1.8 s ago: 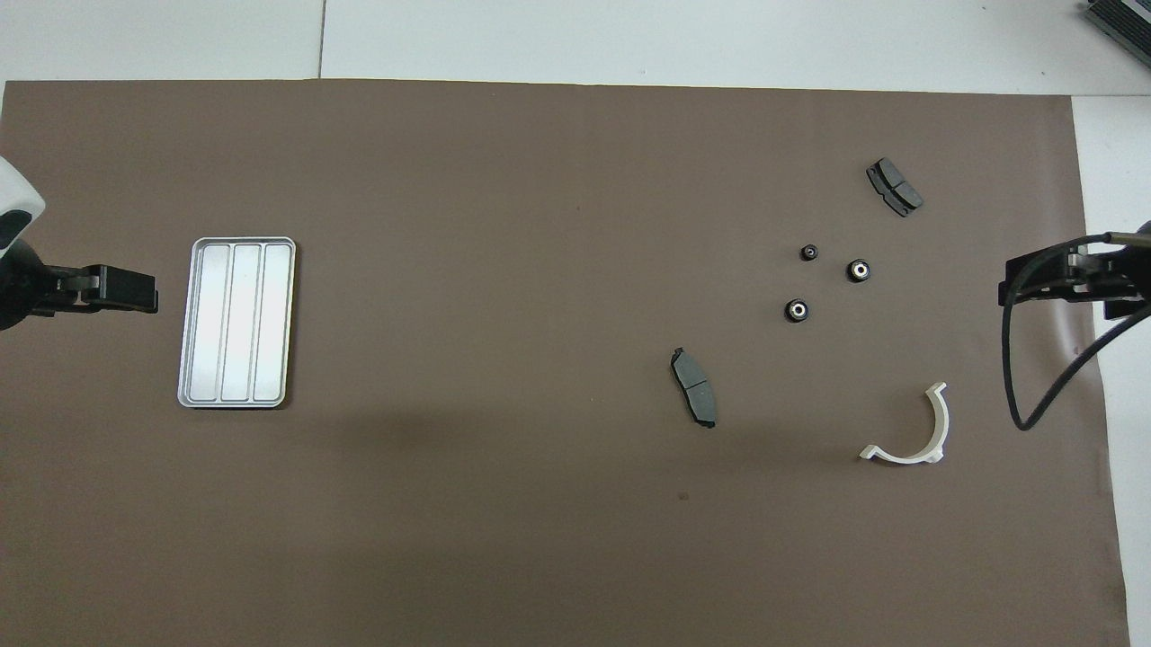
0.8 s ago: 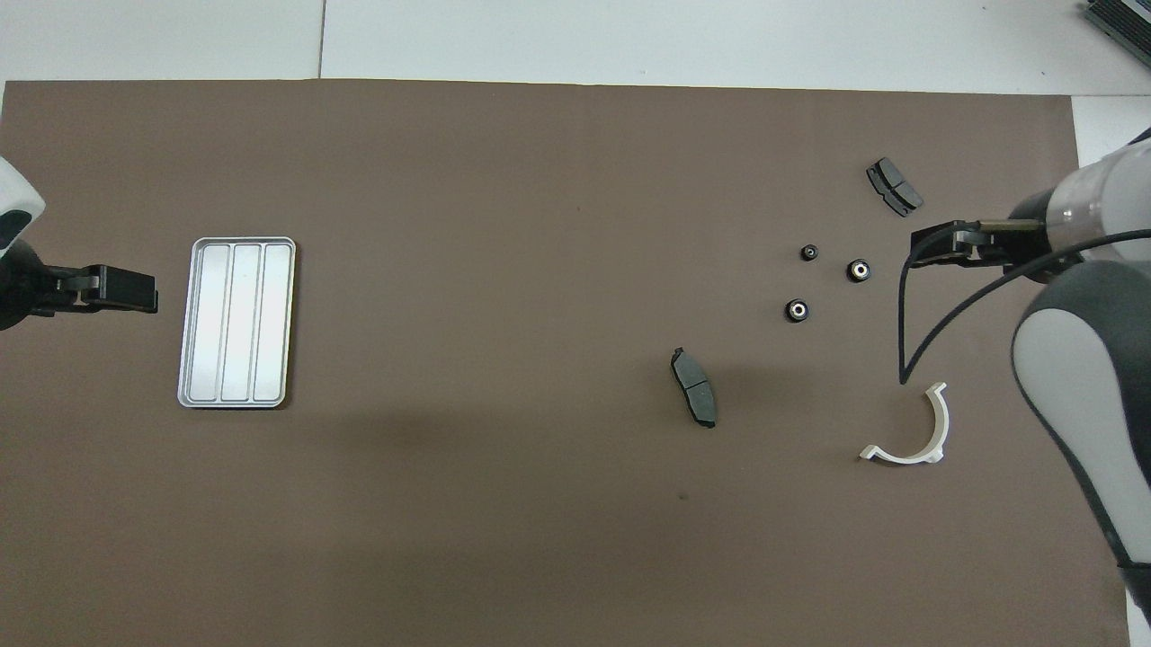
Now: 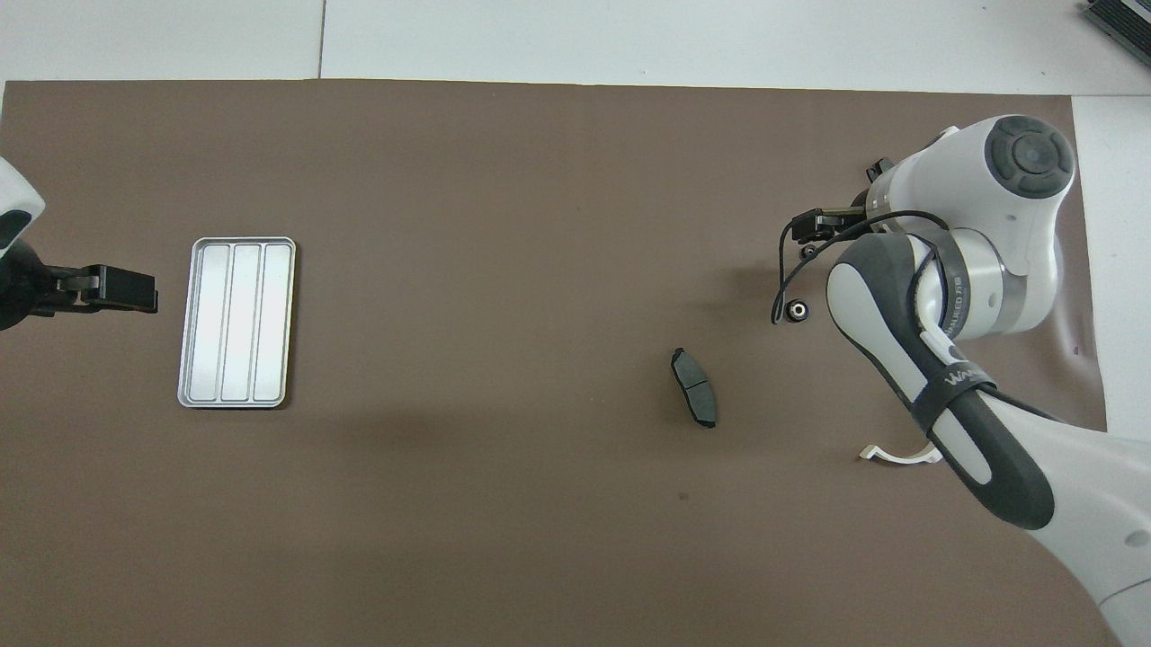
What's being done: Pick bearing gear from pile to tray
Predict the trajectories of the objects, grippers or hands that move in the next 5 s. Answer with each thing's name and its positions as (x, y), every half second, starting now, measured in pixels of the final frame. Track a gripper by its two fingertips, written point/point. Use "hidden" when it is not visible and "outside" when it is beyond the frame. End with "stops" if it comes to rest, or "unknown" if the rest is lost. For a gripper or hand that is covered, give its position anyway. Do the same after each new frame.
robot's right gripper: (867, 237)/(803, 236) (844, 244)/(783, 245) (826, 248)/(792, 249) (825, 252)/(791, 253) (825, 255)/(791, 256) (813, 255)/(798, 255) (797, 241)/(781, 239) (678, 267)/(661, 262) (561, 331)/(546, 324) (553, 350)/(529, 339) (583, 335)/(525, 306)

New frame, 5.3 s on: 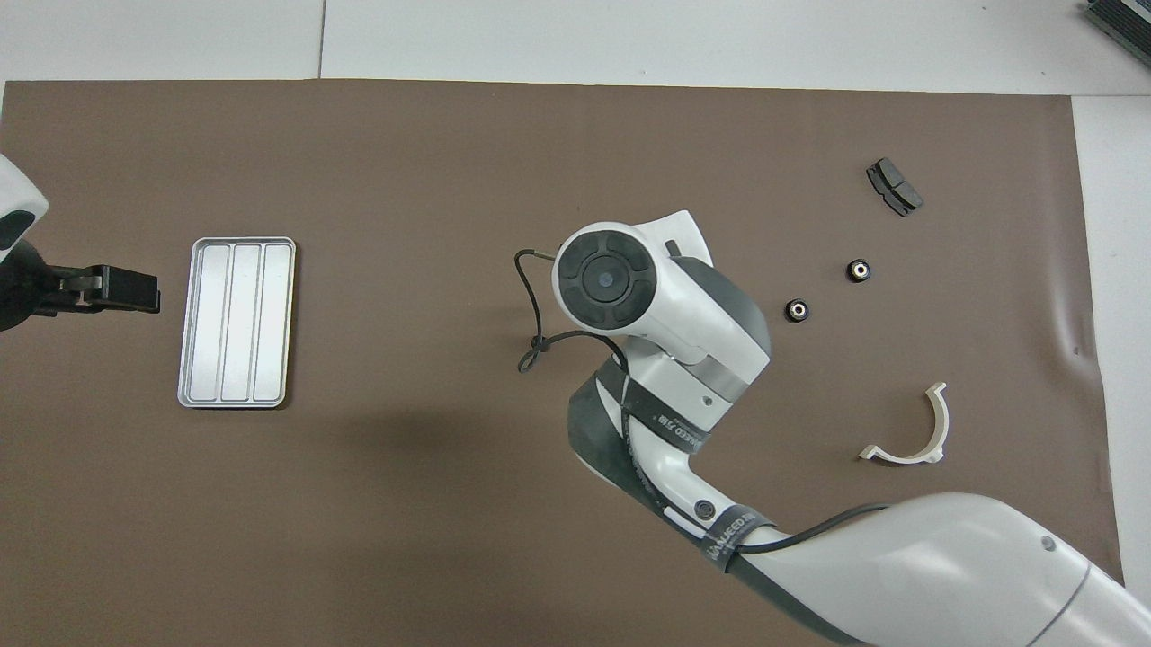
small black bearing gear: hidden (538, 343) (538, 343) (538, 343) (538, 343) (538, 343) hidden hidden hidden (419, 266) (306, 275)
robot's left gripper: (148, 299)/(48, 303) (228, 303)/(137, 317) (426, 284)/(348, 304) (544, 299)/(474, 312) (553, 293)/(490, 306) (559, 316)/(504, 325) (548, 328)/(522, 332) (546, 336)/(523, 339) (542, 338)/(526, 340) (481, 282)/(465, 286) (297, 257)/(280, 260)
robot's right gripper: (656, 288)/(591, 263) (784, 241)/(713, 234) (832, 271)/(770, 278) (830, 304)/(771, 315) (825, 311)/(775, 321) (815, 315)/(781, 322) (808, 309)/(788, 311) (814, 282)/(791, 282) (771, 290)/(748, 287) (697, 306)/(674, 300) (587, 328)/(567, 319)

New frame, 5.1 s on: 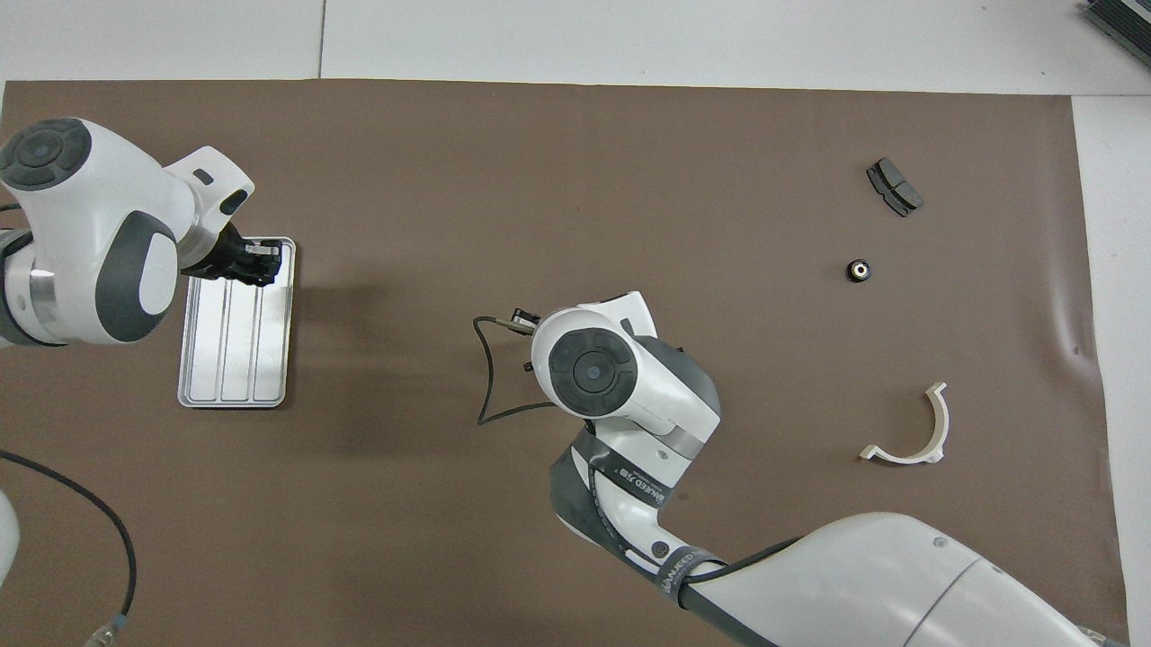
small black bearing gear: (261, 279) (253, 305) (257, 311) hidden (257, 311) stops
robot's left gripper: (270, 271)/(252, 272) (259, 303)/(239, 303) (283, 283)/(240, 285) (421, 279)/(379, 287) (534, 301)/(497, 307) (563, 304)/(527, 309) (570, 305)/(533, 310) (578, 323)/(539, 327) (578, 326)/(540, 330) stops
robot's right gripper: (571, 334)/(551, 326) (570, 342)/(541, 330) (626, 314)/(564, 290) (768, 261)/(697, 254) (862, 248)/(797, 260) (883, 250)/(824, 269) (884, 260)/(828, 277) (886, 271)/(832, 287) (877, 273)/(839, 285) stops

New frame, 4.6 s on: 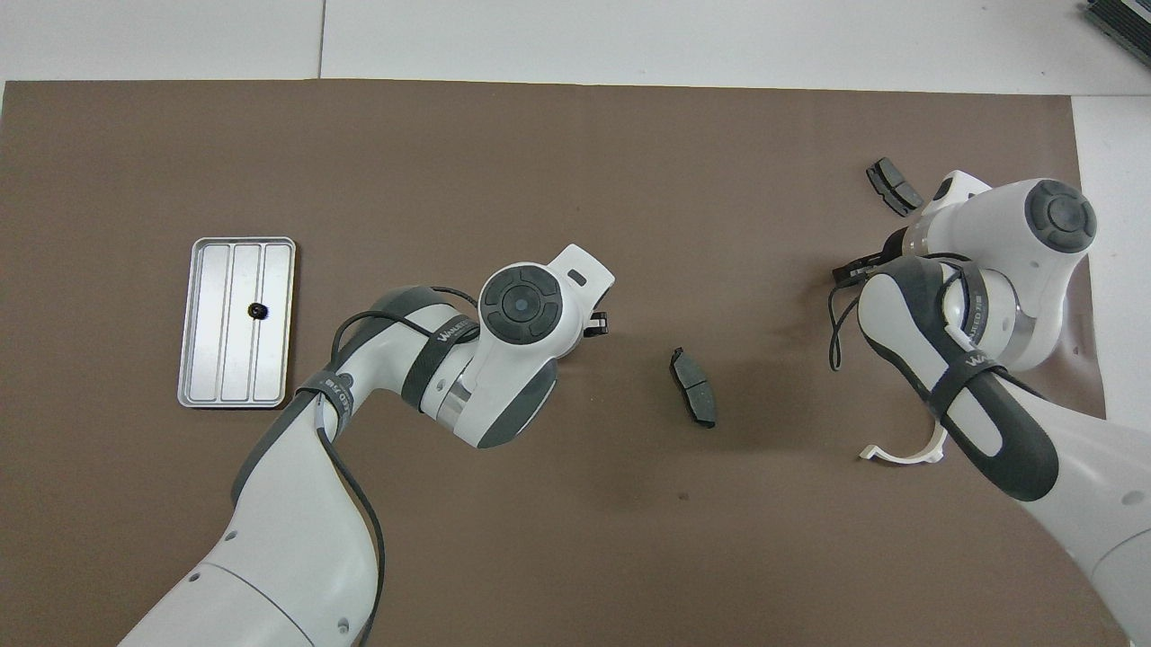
black bearing gear with silver centre: hidden hidden hidden (303, 271) (230, 327) (223, 345) (223, 345) hidden hidden (223, 345) (223, 345)
black bearing gear with silver centre: (860, 271) (860, 271) (860, 271) hidden hidden hidden hidden hidden (567, 343) (567, 343) hidden
robot's left gripper: (570, 329)/(547, 331) (567, 326)/(544, 329) (466, 256)/(442, 261) (312, 264)/(286, 266) (223, 332)/(198, 329) (236, 343)/(195, 336) (273, 298)/(221, 297) (406, 291)/(355, 301) (535, 294)/(487, 305) (576, 296)/(531, 305) (585, 319)/(543, 324)
robot's right gripper: (879, 264)/(841, 276) (872, 265)/(848, 273) (865, 267)/(844, 272) (805, 251)/(782, 249) (647, 288)/(624, 279) (592, 322)/(570, 312) (589, 342)/(559, 329) (628, 322)/(567, 297) (759, 253)/(689, 235) (881, 230)/(803, 217) (1048, 255)/(958, 246)

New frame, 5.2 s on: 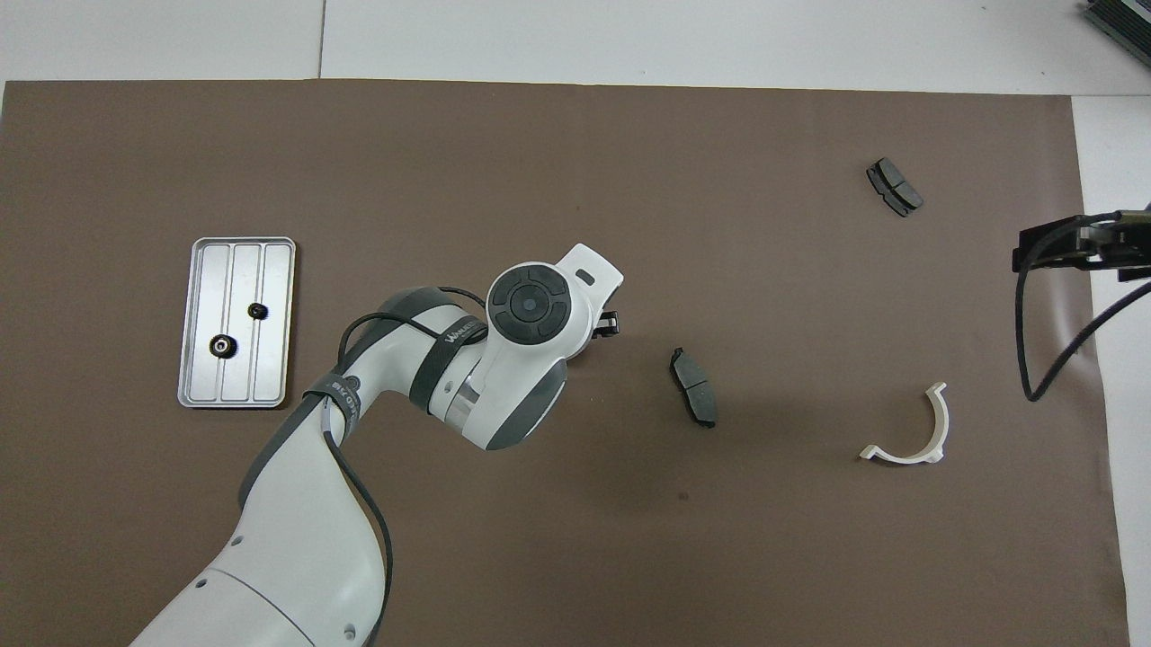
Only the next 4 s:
black bearing gear with silver centre: hidden hidden hidden (428, 266) (362, 274) (245, 287) (220, 289) stops
robot's left gripper: (588, 328)/(547, 333) (584, 334)/(548, 338) (576, 334)/(554, 337) (513, 280)/(490, 286) (317, 254)/(293, 259) (222, 285)/(198, 288) (226, 278)/(203, 281) (237, 268)/(180, 275) (201, 243)/(128, 251)
robot's right gripper: (1120, 269)/(1021, 260) (1123, 297)/(1024, 290) (1132, 304)/(1033, 295) (1132, 306)/(1033, 298) (1117, 305)/(1020, 293) stops

